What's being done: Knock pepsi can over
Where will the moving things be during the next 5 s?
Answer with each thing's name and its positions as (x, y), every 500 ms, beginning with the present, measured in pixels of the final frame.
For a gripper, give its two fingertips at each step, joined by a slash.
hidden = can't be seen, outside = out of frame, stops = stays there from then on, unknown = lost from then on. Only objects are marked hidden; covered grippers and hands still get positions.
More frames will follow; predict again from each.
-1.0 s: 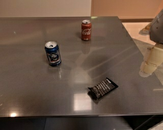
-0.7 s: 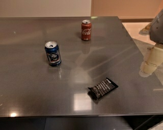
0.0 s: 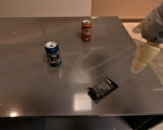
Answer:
blue Pepsi can: (53, 54) (53, 54) (53, 54) (53, 54) (53, 54) (53, 54) (53, 54) (53, 53) (54, 52) (58, 47) (65, 47)
robot gripper with beige fingers: (134, 71)/(133, 31) (113, 68)/(115, 31) (93, 65)/(98, 31) (77, 64)/(84, 33) (68, 66)/(75, 37) (61, 65)/(68, 39) (54, 64)/(60, 40) (49, 61)/(54, 43) (50, 55)/(53, 47) (54, 51)/(56, 42) (62, 51)/(63, 42)

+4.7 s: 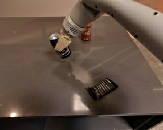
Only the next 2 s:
blue Pepsi can: (60, 46) (68, 48) (75, 51) (77, 52) (79, 54)
robot gripper with beige fingers: (57, 50)/(58, 41) (65, 52)/(66, 43) (73, 55)/(73, 45) (75, 56)/(75, 47) (77, 58)/(77, 48)

